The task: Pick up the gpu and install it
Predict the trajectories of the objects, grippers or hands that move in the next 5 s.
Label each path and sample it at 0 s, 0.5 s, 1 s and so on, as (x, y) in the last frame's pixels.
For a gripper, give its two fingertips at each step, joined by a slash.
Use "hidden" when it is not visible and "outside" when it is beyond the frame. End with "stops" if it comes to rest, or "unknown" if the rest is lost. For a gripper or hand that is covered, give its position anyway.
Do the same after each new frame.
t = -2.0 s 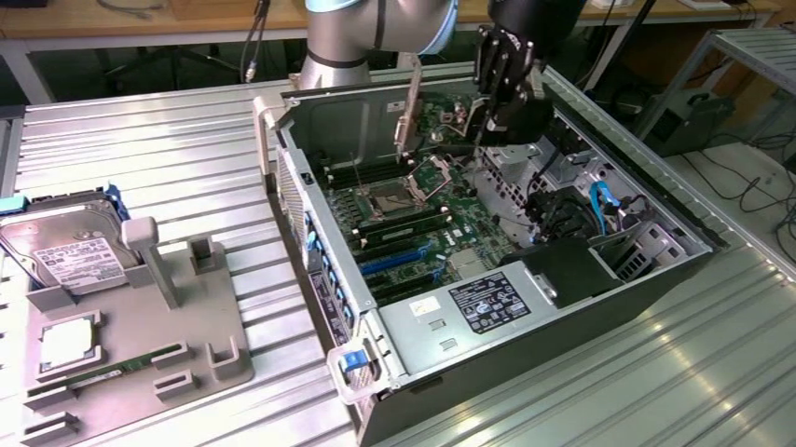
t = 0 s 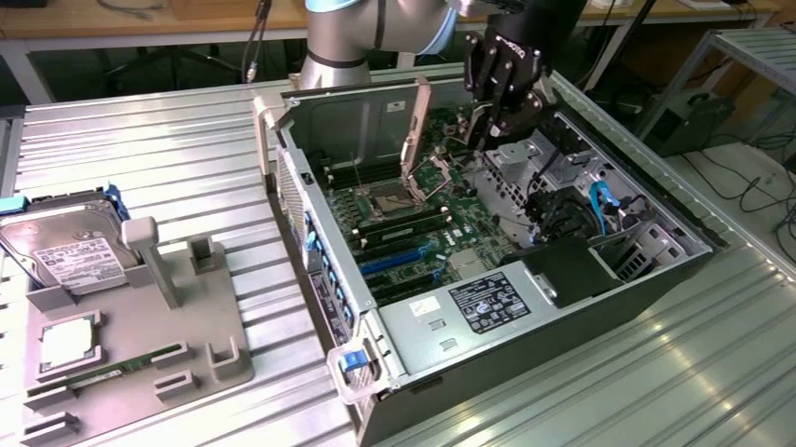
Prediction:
green graphics card with metal bracket: (450, 134) (449, 135) (448, 136) (447, 138) (445, 138) (444, 138) (443, 138) (442, 138) (439, 139) stops
gripper: (476, 137)/(485, 148) (474, 141)/(483, 151) (473, 143)/(482, 153) (473, 143)/(481, 153) (473, 143)/(481, 153) (473, 143)/(481, 153) (470, 142)/(479, 153) (468, 142)/(476, 153) (467, 142)/(475, 153) (463, 143)/(470, 153) (459, 144)/(467, 155)

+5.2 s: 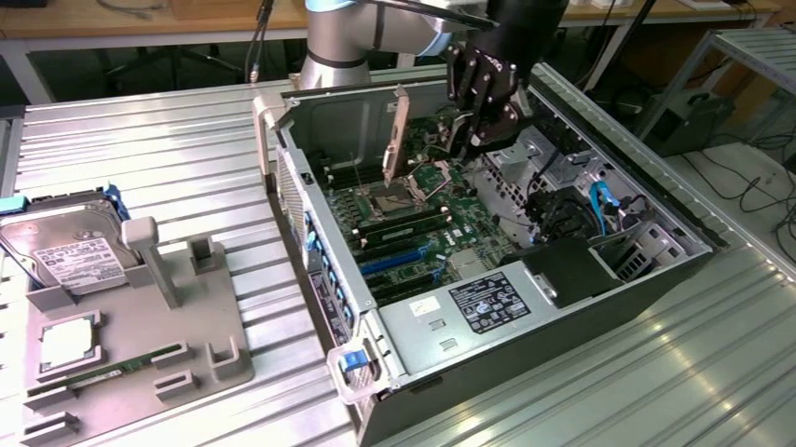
green graphics card with metal bracket: (432, 140) (428, 142) (424, 142) (424, 142) (423, 142) (419, 141) (416, 140) (412, 141) stops
gripper: (459, 145)/(467, 156) (456, 145)/(464, 156) (453, 145)/(461, 156) (452, 145)/(460, 156) (451, 145)/(459, 156) (447, 144)/(454, 155) (444, 144)/(451, 156) (440, 145)/(447, 156) stops

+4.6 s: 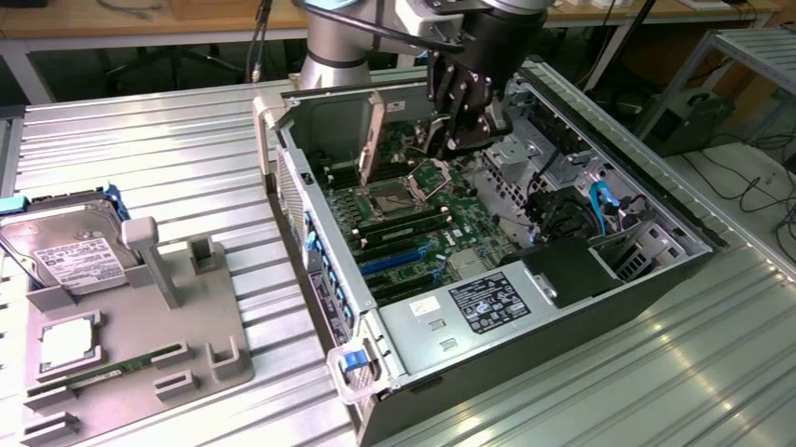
green graphics card with metal bracket: (408, 143) (407, 146) (406, 149) (405, 152) (405, 155) (405, 157) (405, 160) (404, 161) (404, 164) (405, 168) (406, 173)
gripper: (437, 145)/(444, 157) (437, 148)/(443, 160) (436, 153)/(443, 164) (436, 155)/(442, 167) (435, 159)/(442, 170) (436, 163)/(443, 174) (436, 163)/(442, 175) (434, 164)/(441, 176) (433, 167)/(440, 178) (435, 171)/(442, 183) (436, 175)/(443, 187)

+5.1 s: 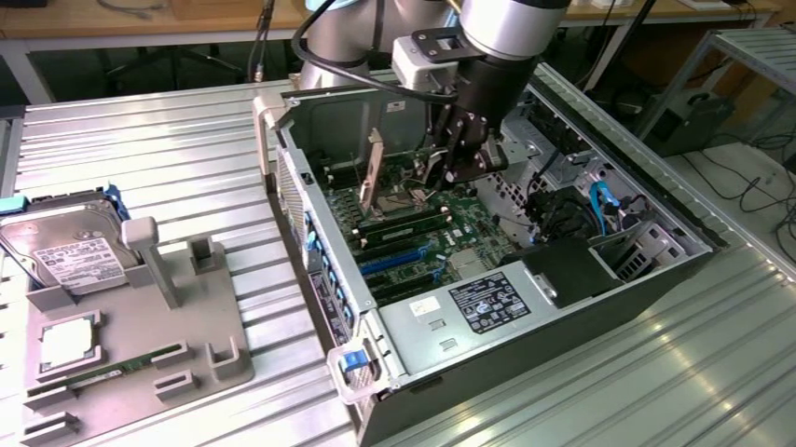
green graphics card with metal bracket: (407, 174) (407, 176) (407, 178) (408, 180) (408, 183) (409, 187) (409, 190) (408, 192) (406, 196) (405, 201) (404, 204)
gripper: (436, 175)/(443, 187) (436, 176)/(443, 188) (437, 179)/(444, 191) (437, 181)/(444, 193) (438, 184)/(444, 196) (439, 188)/(445, 200) (438, 190)/(445, 202) (437, 192)/(444, 204) (434, 195)/(441, 207) stops

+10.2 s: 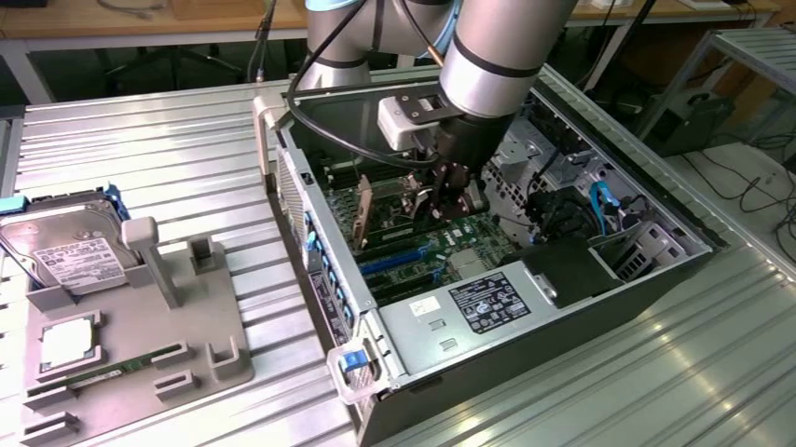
green graphics card with metal bracket: (396, 212) (395, 215) (394, 219) (392, 216) (390, 215) (388, 215) (387, 217) (385, 220) (384, 222) (382, 226) (381, 230)
gripper: (424, 209)/(430, 221) (422, 212)/(429, 223) (424, 217)/(431, 228) (419, 212)/(425, 223) (419, 214)/(426, 225) (418, 215)/(424, 226) (415, 219)/(422, 229) (414, 220)/(420, 231) (414, 223)/(420, 233) (414, 227)/(421, 238) (412, 231)/(418, 242)

